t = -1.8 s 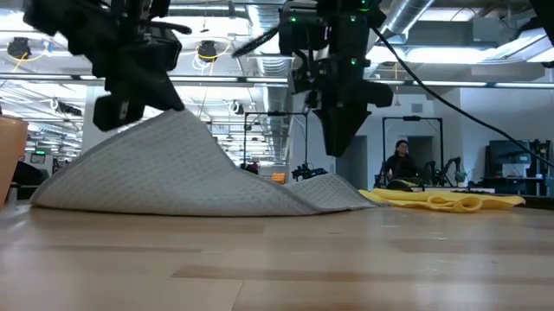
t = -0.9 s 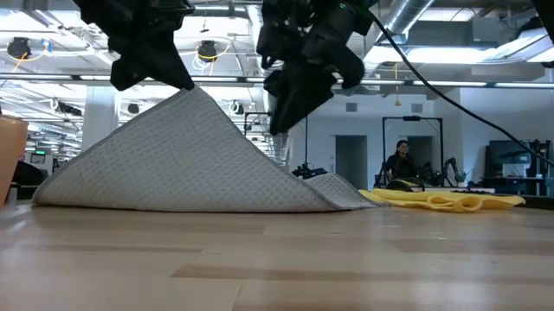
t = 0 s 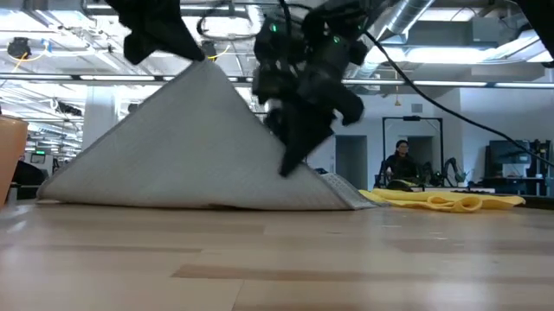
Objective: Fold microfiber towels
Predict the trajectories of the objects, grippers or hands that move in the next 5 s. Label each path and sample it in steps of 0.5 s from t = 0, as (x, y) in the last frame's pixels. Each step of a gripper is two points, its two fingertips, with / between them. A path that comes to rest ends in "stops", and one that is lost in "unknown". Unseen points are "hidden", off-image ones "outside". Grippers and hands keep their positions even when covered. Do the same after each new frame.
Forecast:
gray microfiber towel: (198, 158) (197, 154) (194, 156) (190, 158) (187, 158) (184, 157) (183, 156) (187, 159) (188, 165) (185, 167) (182, 159)
robot's left gripper: (202, 62)/(202, 62) (190, 46)/(190, 46) (174, 59)/(174, 59) (166, 60)/(166, 60) (166, 60)/(166, 60) (151, 45)/(151, 45) (145, 44)/(145, 44) (140, 55)/(140, 55) (89, 100)/(89, 100) (72, 114)/(72, 114) (52, 115)/(52, 115)
robot's right gripper: (283, 175)/(274, 176) (320, 212)/(311, 208) (344, 209)/(334, 204) (369, 210)/(358, 204) (362, 186)/(360, 185) (333, 134)/(333, 133) (316, 126)/(316, 125) (325, 123)/(324, 122) (348, 130)/(348, 130) (309, 122)/(309, 122) (297, 117)/(297, 117)

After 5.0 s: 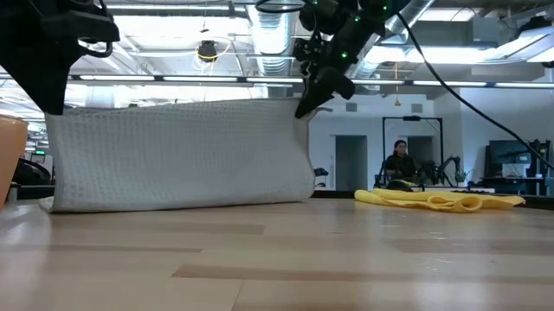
gray microfiber towel: (182, 159) (175, 170) (175, 181) (170, 196) (169, 200) (169, 200) (169, 200) (167, 198) (168, 191) (209, 184) (233, 185)
robot's left gripper: (52, 115)/(52, 115) (43, 135)/(43, 135) (41, 148)/(41, 148) (20, 161)/(32, 168) (70, 159)/(81, 162) (81, 193)/(84, 197) (73, 206)/(75, 214) (67, 216)/(68, 217) (122, 169)/(122, 169) (214, 137)/(214, 137) (252, 141)/(252, 141)
robot's right gripper: (297, 117)/(297, 117) (283, 144)/(282, 143) (277, 148)/(276, 145) (280, 151)/(277, 141) (293, 132)/(291, 124) (301, 127)/(293, 123) (300, 127)/(293, 123) (309, 130)/(300, 126) (319, 99)/(314, 96) (338, 85)/(334, 84) (346, 88)/(343, 86)

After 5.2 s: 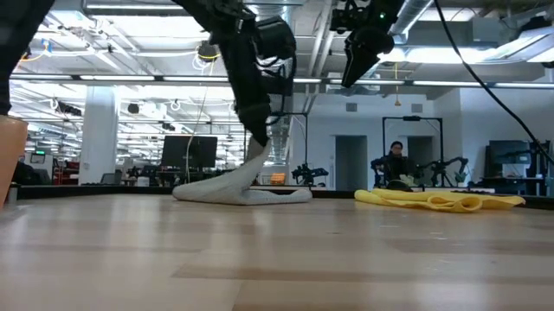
gray microfiber towel: (238, 187) (242, 191) (246, 195) (247, 195) (247, 195) (247, 195) (247, 195) (241, 192) (185, 170) (115, 149) (61, 124)
robot's left gripper: (263, 145)/(263, 145) (272, 155)/(272, 156) (269, 154)/(270, 158) (223, 152)/(223, 151) (214, 187)/(209, 191) (230, 190)/(224, 195) (229, 209)/(222, 215) (227, 203)/(227, 203) (186, 138)/(186, 138) (114, 90)/(114, 90) (43, 15)/(43, 15)
robot's right gripper: (346, 88)/(343, 86) (347, 88)/(344, 87) (347, 88)/(344, 87) (347, 83)/(341, 85) (346, 81)/(340, 83) (346, 81)/(340, 83) (347, 82)/(341, 83) (349, 82)/(342, 84) (348, 82)/(343, 84) (338, 73)/(333, 76) (333, 66)/(327, 70)

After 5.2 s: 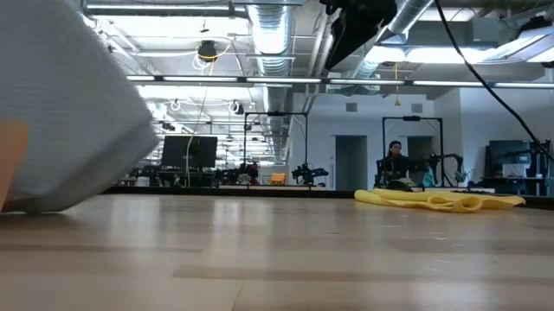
gray microfiber towel: (43, 112) (17, 100) (6, 103) (3, 115) (2, 126) (2, 129) (2, 130) hidden hidden hidden hidden
robot's left gripper: outside outside outside outside outside outside outside outside outside (18, 24)/outside (150, 62)/(145, 70)
robot's right gripper: (332, 64)/(326, 69) (332, 59)/(325, 66) (326, 56)/(320, 63) (325, 55)/(319, 62) (325, 55)/(319, 62) (325, 55)/(319, 62) (325, 55)/(319, 62) (326, 56)/(320, 63) (326, 55)/(320, 62) (371, 34)/(360, 45) (422, 81)/(408, 89)

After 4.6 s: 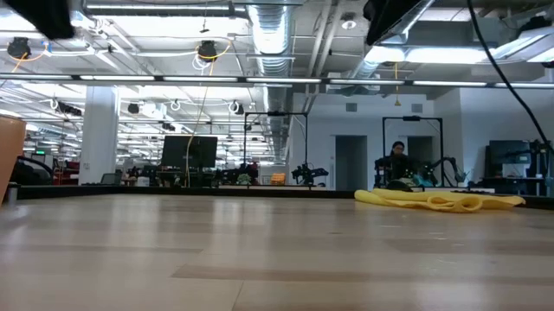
yellow microfiber towel: (439, 200) (439, 200) (439, 200) (439, 200) (439, 200) (433, 198) (427, 182) (430, 167) (441, 162) (442, 161) (443, 155)
robot's left gripper: (62, 36)/(47, 37) (157, 65)/(152, 73) (162, 68)/(158, 76) (162, 69)/(159, 77) (157, 73)/(154, 80) (166, 74)/(166, 80) (184, 74)/(186, 80) (288, 103)/(288, 108) (386, 73)/(387, 71) (406, 105)/(407, 105) (397, 148)/(396, 152)
robot's right gripper: (380, 32)/(368, 45) (427, 95)/(413, 100) (458, 168)/(441, 165) (468, 215)/(448, 205) (456, 215)/(450, 212) (420, 193)/(420, 193) (412, 137)/(412, 137) (430, 83)/(429, 82) (444, 70)/(443, 70) (447, 69)/(447, 68) (453, 62)/(453, 62)

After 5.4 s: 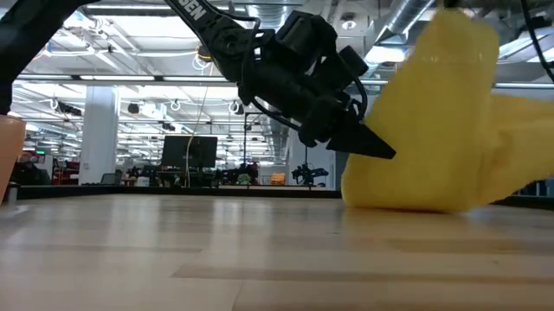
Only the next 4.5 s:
yellow microfiber towel: (447, 134) (457, 119) (459, 124) (460, 128) stops
robot's left gripper: (393, 152)/(392, 156) (389, 147)/(386, 150) (341, 153)/(331, 152) (318, 141)/(304, 135) (357, 125)/(345, 119) (356, 152)/(346, 148) (358, 144)/(346, 136) (365, 154)/(355, 147) (360, 175)/(349, 166) (349, 153)/(347, 151)
robot's right gripper: (450, 10)/(449, 10) outside outside stops

